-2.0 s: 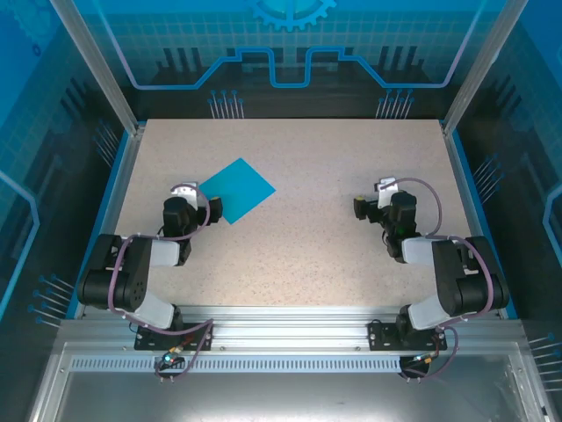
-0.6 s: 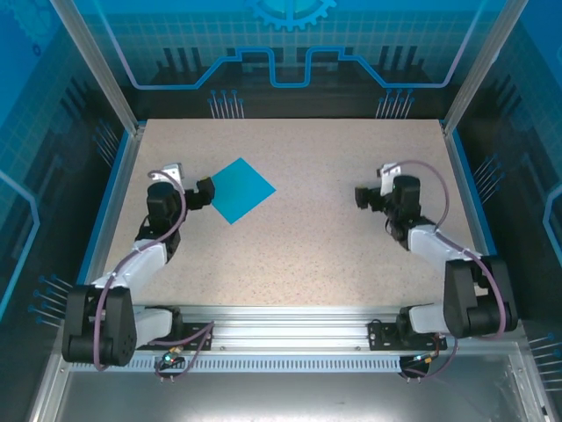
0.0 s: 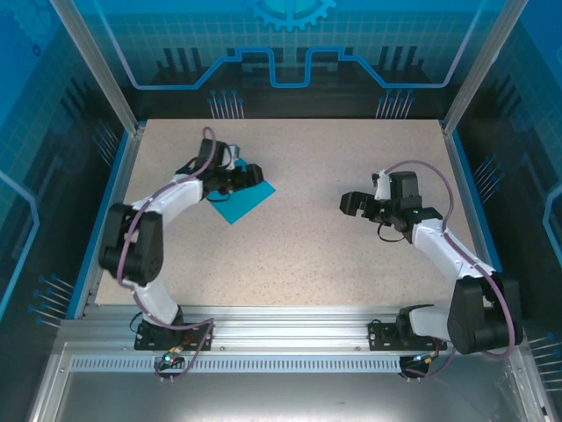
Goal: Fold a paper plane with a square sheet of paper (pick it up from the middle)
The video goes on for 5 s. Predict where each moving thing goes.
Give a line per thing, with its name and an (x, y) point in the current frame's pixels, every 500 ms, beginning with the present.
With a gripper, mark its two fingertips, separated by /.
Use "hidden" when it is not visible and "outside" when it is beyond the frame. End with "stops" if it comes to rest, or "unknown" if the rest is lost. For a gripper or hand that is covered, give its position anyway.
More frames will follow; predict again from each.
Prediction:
blue square paper sheet: (236, 190) (236, 190) (257, 203) (278, 216) (286, 222) (286, 222) (302, 233) (306, 236) stops
robot's left gripper: (239, 184)/(260, 177) (248, 196)/(271, 192) (246, 204)/(269, 200) (284, 232)/(306, 234) (271, 222)/(296, 222) (228, 228)/(255, 221) (216, 230)/(243, 221) (220, 230)/(246, 220) (221, 233)/(246, 222) (224, 238)/(250, 228) (227, 241)/(253, 231)
robot's right gripper: (343, 203)/(366, 208) (327, 217)/(351, 221) (328, 222)/(352, 226) (339, 223)/(366, 227) (323, 227)/(347, 230) (286, 227)/(307, 227) (303, 244)/(324, 246) (303, 215)/(334, 209) (292, 229)/(320, 222) (293, 233)/(320, 226) (292, 238)/(321, 232)

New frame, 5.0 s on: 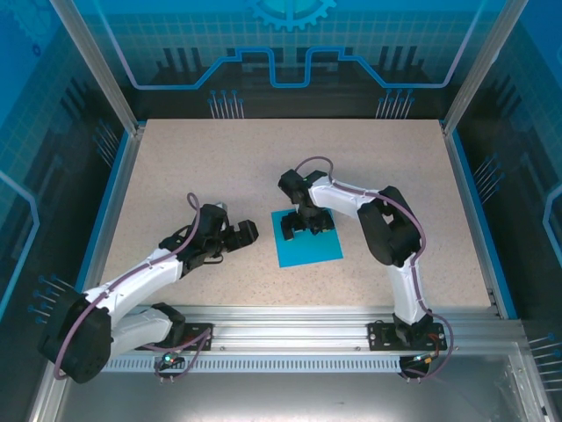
blue square paper sheet: (306, 236) (306, 235) (306, 233) (304, 229) (308, 226) (318, 230) (326, 235) stops
robot's left gripper: (227, 241)/(253, 231) (227, 241)/(253, 232) (227, 241)/(253, 232) (227, 241)/(253, 231) (235, 238)/(260, 228) (253, 237)/(278, 230) (263, 236)/(289, 231) stops
robot's right gripper: (292, 238)/(321, 232) (293, 238)/(320, 232) (299, 236)/(313, 233) (295, 227)/(303, 226) (309, 227)/(320, 231) (326, 229)/(345, 234) (331, 235)/(351, 238) (331, 238)/(352, 240) (328, 239)/(348, 241) stops

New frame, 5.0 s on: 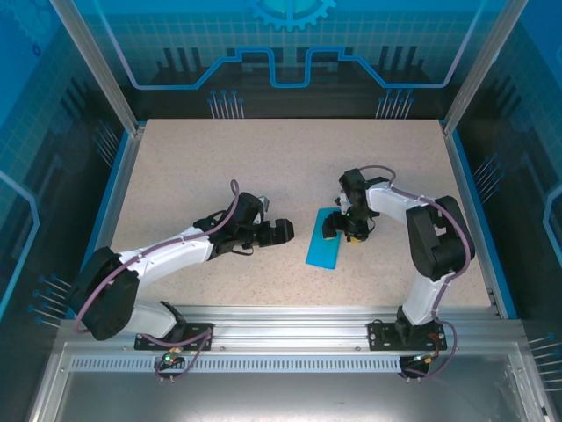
robot's left gripper: (265, 238)/(291, 233) (266, 237)/(292, 232) (271, 236)/(294, 232) (292, 233)/(295, 233) (311, 240)/(311, 239) (314, 240)/(314, 240) (317, 239)/(317, 239) (317, 242)/(318, 241) stops
robot's right gripper: (328, 238)/(347, 241) (328, 239)/(348, 241) (328, 240)/(348, 241) (328, 240)/(348, 241) (328, 240)/(348, 241) (328, 240)/(348, 241) (328, 240)/(348, 241) (328, 240)/(348, 241) (328, 240)/(348, 241) (326, 238)/(347, 240) (329, 224)/(334, 227)

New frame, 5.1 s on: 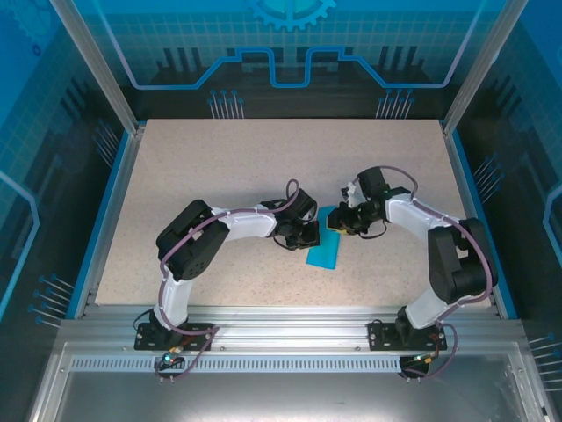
robot's right gripper: (327, 227)/(332, 229) (330, 239)/(334, 241) (331, 240)/(337, 243) (331, 248)/(337, 250) (330, 248)/(335, 251) (327, 258)/(332, 260) (327, 265)/(333, 268) (328, 264)/(334, 267) (332, 264)/(338, 267) (334, 237)/(339, 240) (338, 237)/(343, 241)

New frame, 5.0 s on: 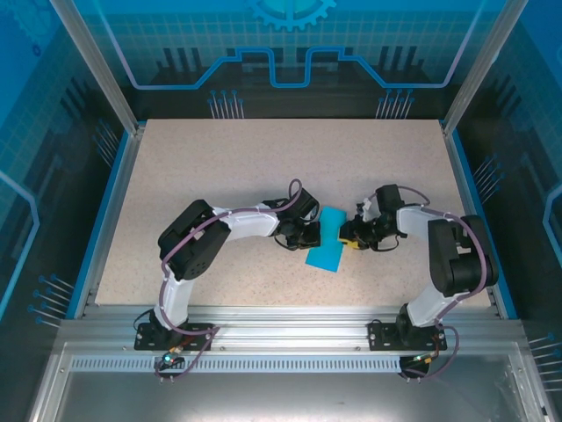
robot's right gripper: (338, 239)/(343, 242) (337, 234)/(341, 237) (337, 220)/(342, 224) (337, 224)/(343, 228) (339, 217)/(344, 222) (340, 213)/(345, 218) (341, 214)/(346, 219) (343, 213)/(348, 218) (344, 211)/(349, 217) stops

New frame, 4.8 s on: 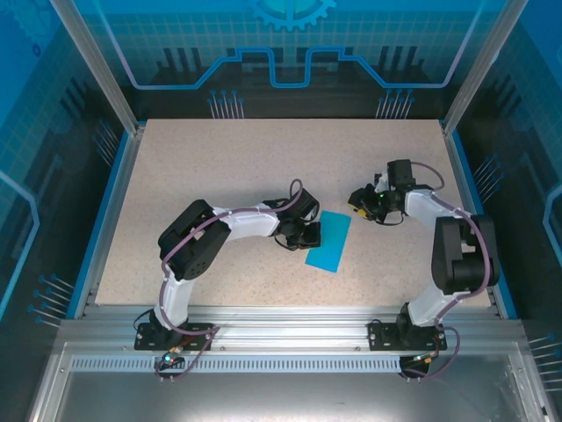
robot's left gripper: (316, 247)/(317, 247) (316, 247)/(317, 247) (316, 247)/(317, 247) (316, 247)/(317, 247) (316, 247)/(317, 247) (316, 250)/(316, 250) (299, 248)/(304, 247) (292, 249)/(298, 247) stops
robot's right gripper: (349, 205)/(354, 210) (339, 232)/(345, 237) (337, 234)/(343, 239) (333, 247)/(340, 251) (325, 263)/(333, 267) (336, 251)/(346, 256) (339, 231)/(352, 236) (325, 229)/(337, 233) (333, 227)/(350, 232) (329, 229)/(346, 234) (322, 223)/(339, 226)

